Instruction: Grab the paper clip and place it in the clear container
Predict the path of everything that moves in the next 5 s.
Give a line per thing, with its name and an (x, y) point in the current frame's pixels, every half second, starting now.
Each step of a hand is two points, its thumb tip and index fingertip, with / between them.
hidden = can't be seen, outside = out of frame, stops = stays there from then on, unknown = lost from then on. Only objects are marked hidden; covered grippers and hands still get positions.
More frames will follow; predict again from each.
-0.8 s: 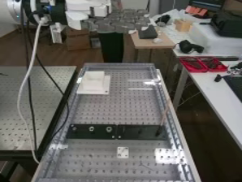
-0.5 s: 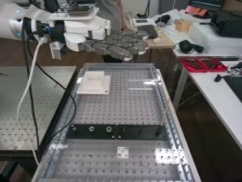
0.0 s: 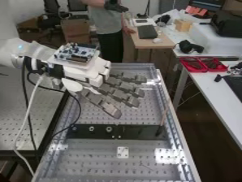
five-fingered robot hand: (123, 82)/(146, 80) (120, 118)/(134, 122) (123, 125)/(136, 127) (126, 133)/(137, 133) (126, 137)/(138, 136) (125, 140)/(138, 138) (124, 144)/(138, 141) (124, 147)/(138, 144) (125, 147)/(137, 144) (124, 147)/(137, 143) (124, 147)/(136, 143)
human hand in black glove on the left: (122, 6)/(128, 9) (124, 15)/(130, 18) (127, 20)/(133, 22) (130, 24)/(136, 26) (130, 27)/(137, 29) (130, 29)/(137, 31) (130, 31)/(137, 32) stops

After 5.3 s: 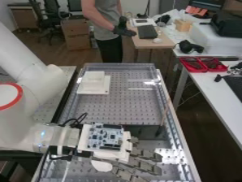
five-fingered robot hand: (124, 147)/(135, 143) (124, 145)/(135, 142) (123, 140)/(135, 138) (129, 104)/(141, 101) (135, 68)/(147, 64) (140, 39)/(152, 35) (140, 41)/(154, 37) (139, 43)/(156, 39) (139, 45)/(157, 41) (135, 29)/(155, 23) (129, 19)/(150, 15)
human hand in black glove on the left: (130, 32)/(136, 34) (130, 30)/(136, 32) (130, 25)/(137, 26) (130, 18)/(136, 19) (130, 11)/(136, 11) (130, 5)/(136, 5) outside outside outside outside outside
bare human hand on the right: outside outside (128, 34)/(136, 32) outside outside outside outside outside (139, 33)/(147, 31) (139, 33)/(148, 31) outside

